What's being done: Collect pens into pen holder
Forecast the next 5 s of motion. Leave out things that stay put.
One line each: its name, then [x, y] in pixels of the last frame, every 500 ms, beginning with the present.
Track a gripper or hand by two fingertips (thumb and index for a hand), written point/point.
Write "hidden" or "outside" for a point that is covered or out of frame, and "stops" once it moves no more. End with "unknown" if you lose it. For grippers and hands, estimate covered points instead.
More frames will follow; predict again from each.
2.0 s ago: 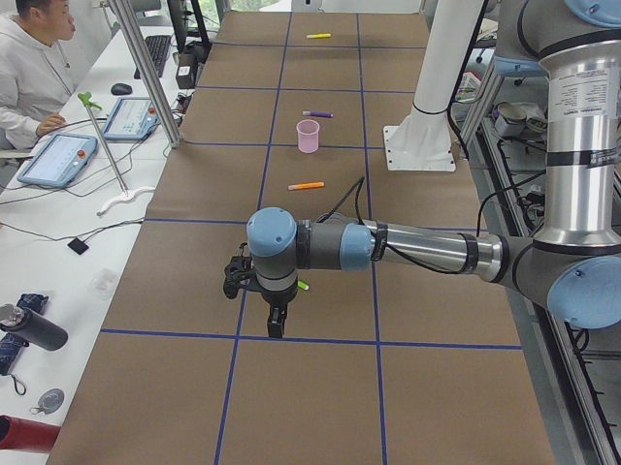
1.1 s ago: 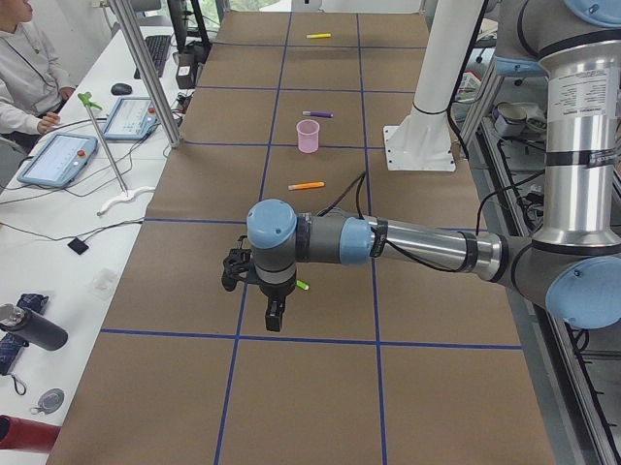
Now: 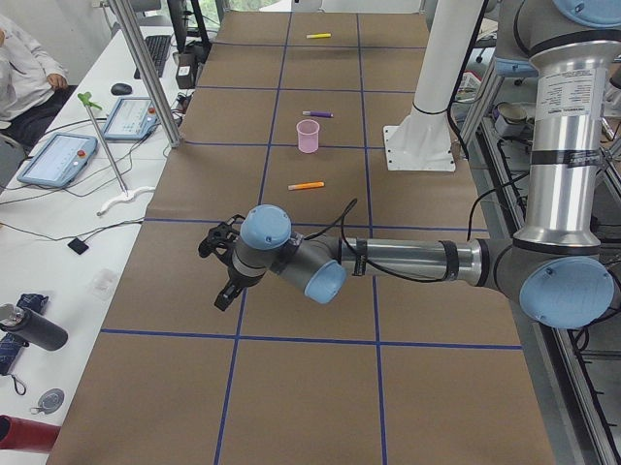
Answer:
green pen: hidden hidden [292, 279] [292, 279] [292, 279] [292, 279] [292, 279] [292, 279] [292, 278] [287, 262] [277, 217]
hand on the left: [2, 33]/[4, 38] [18, 65]/[21, 69] [34, 97]/[38, 101] [39, 110]/[44, 114] [37, 109]/[42, 113] [33, 116]/[38, 121] [29, 123]/[34, 129] stops
robot's left gripper: [225, 303]/[247, 277] [240, 280]/[258, 256] [261, 272]/[274, 249] [274, 275]/[286, 256] [279, 276]/[288, 263] [280, 277]/[288, 267] [281, 278]/[288, 268] [282, 278]/[287, 271] [282, 278]/[286, 271] [282, 274]/[285, 270] [274, 232]/[278, 228]

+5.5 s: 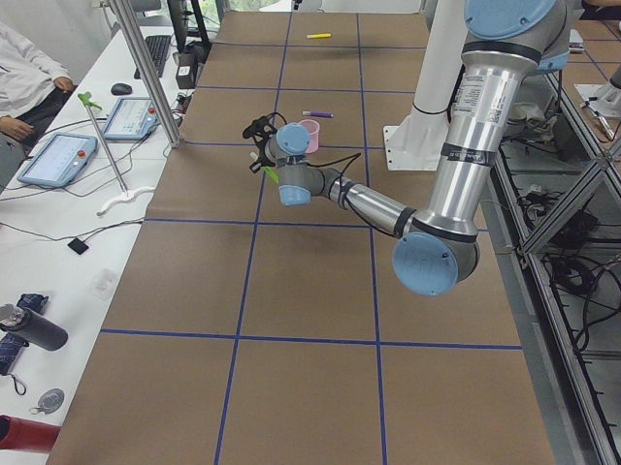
green pen: [265, 168] [277, 147] [289, 126] [300, 115] [307, 125] [308, 134] hidden hidden hidden [308, 134] [308, 134]
robot's left gripper: [259, 165]/[262, 162] [270, 117]/[274, 114] [286, 104]/[289, 102] [294, 107]/[297, 104] [293, 107]/[303, 99] [289, 108]/[306, 95] [265, 146]/[281, 132] [246, 203]/[265, 185] [250, 246]/[269, 225] [254, 257]/[271, 235] [255, 262]/[271, 239]
robot's right gripper: [295, 12]/[292, 3] [295, 12]/[292, 3] [295, 12]/[292, 3] [294, 11]/[292, 3] [294, 11]/[291, 2] [290, 11]/[289, 3] [289, 19]/[289, 13] [290, 42]/[291, 36] [294, 71]/[296, 64] [303, 101]/[306, 91] [306, 114]/[309, 103]

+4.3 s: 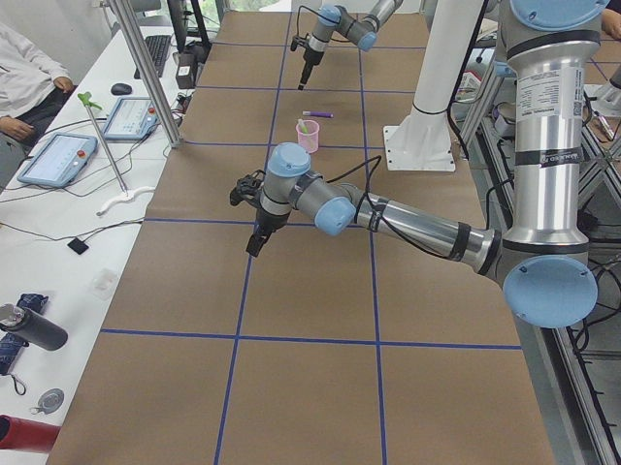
purple pen: [317, 114] [317, 114] [317, 114] [317, 114] [317, 114] [317, 114] [317, 114] [310, 108] [301, 100] [293, 94] [294, 102]
robot's right gripper: [300, 92]/[303, 82] [306, 112]/[309, 102] [307, 116]/[310, 106] [309, 117]/[310, 111] [310, 117]/[312, 113] [312, 118]/[313, 114] [312, 117]/[312, 114] [304, 110]/[304, 108] [296, 102]/[297, 99] [285, 91]/[287, 90] [287, 98]/[289, 97]

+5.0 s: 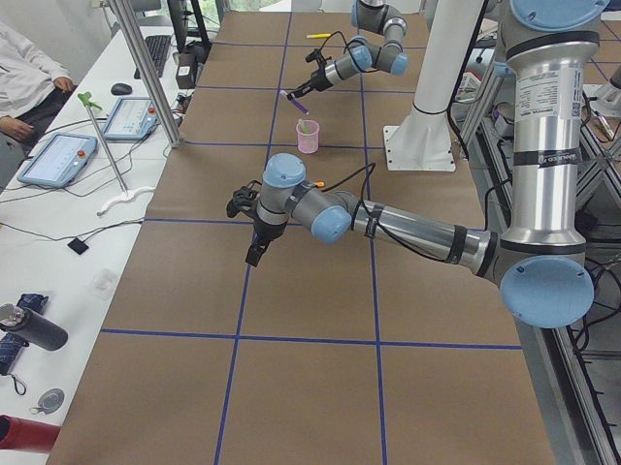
purple pen: [294, 102] [297, 111] [300, 119] [304, 125] [307, 132] hidden hidden hidden hidden hidden hidden
robot's left gripper: [253, 264]/[269, 241] [253, 265]/[269, 242] [253, 267]/[269, 243] [252, 260]/[265, 236] [259, 236]/[267, 211] [277, 208]/[280, 185] [292, 191]/[291, 172] [291, 190]/[290, 173] [293, 191]/[293, 180] [294, 192]/[294, 183] [297, 192]/[297, 184]
robot's right gripper: [287, 98]/[289, 97] [289, 108]/[291, 107] [292, 112]/[295, 108] [288, 108]/[295, 98] [273, 93]/[278, 81] [271, 63]/[271, 52] [274, 41]/[270, 32] stops

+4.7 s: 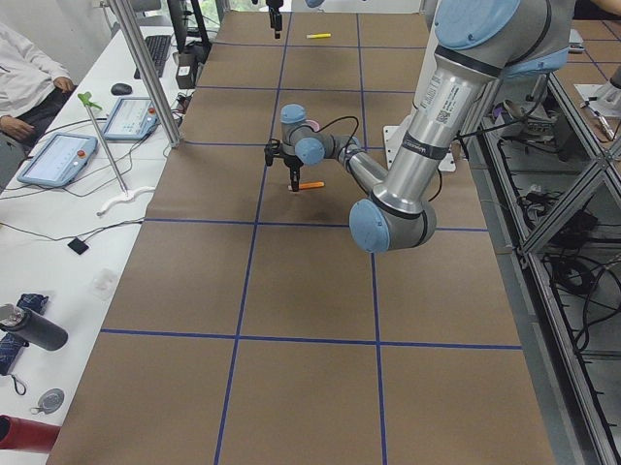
orange pen: [306, 186] [306, 186] [305, 185] [302, 171] [299, 155] [297, 129] [295, 105] [301, 122] [306, 136] hidden hidden
robot's left gripper: [295, 192]/[295, 183] [297, 191]/[297, 185] [298, 192]/[298, 186] [297, 185]/[297, 181] [289, 154]/[289, 151] [285, 114]/[287, 110] [287, 101]/[290, 98] [289, 104]/[292, 101] [287, 106]/[297, 96] [285, 118]/[301, 103] [272, 157]/[287, 139]
robot's right gripper: [277, 40]/[273, 31] [278, 40]/[274, 31] [278, 40]/[274, 31] [278, 40]/[274, 31] [278, 40]/[274, 31] [278, 40]/[274, 31] [278, 40]/[274, 31] [278, 40]/[274, 31] [278, 41]/[274, 31] [279, 38]/[275, 29] [287, 31]/[284, 22]

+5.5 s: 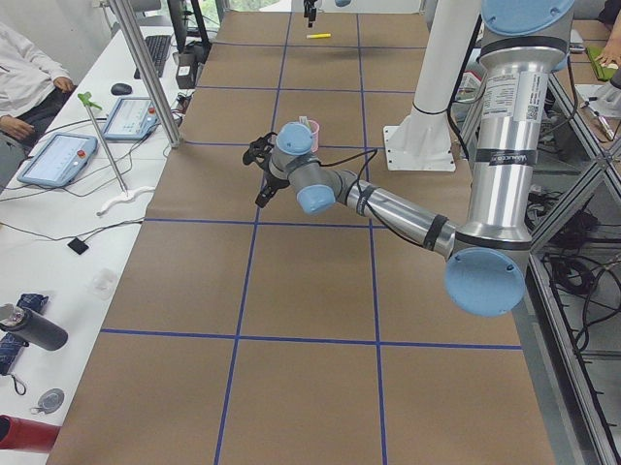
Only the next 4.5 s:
yellow pen: [318, 36] [318, 36] [318, 36] [318, 36] [318, 36] [318, 36] [318, 36] [316, 35] [307, 31] [297, 27]
robot's right gripper: [310, 30]/[306, 21] [320, 34]/[317, 26] [317, 36]/[315, 28] [312, 38]/[311, 30] [312, 39]/[311, 32] [313, 40]/[312, 34] [314, 41]/[313, 36] [314, 41]/[313, 37] [310, 39]/[310, 38] [294, 32]/[295, 30]

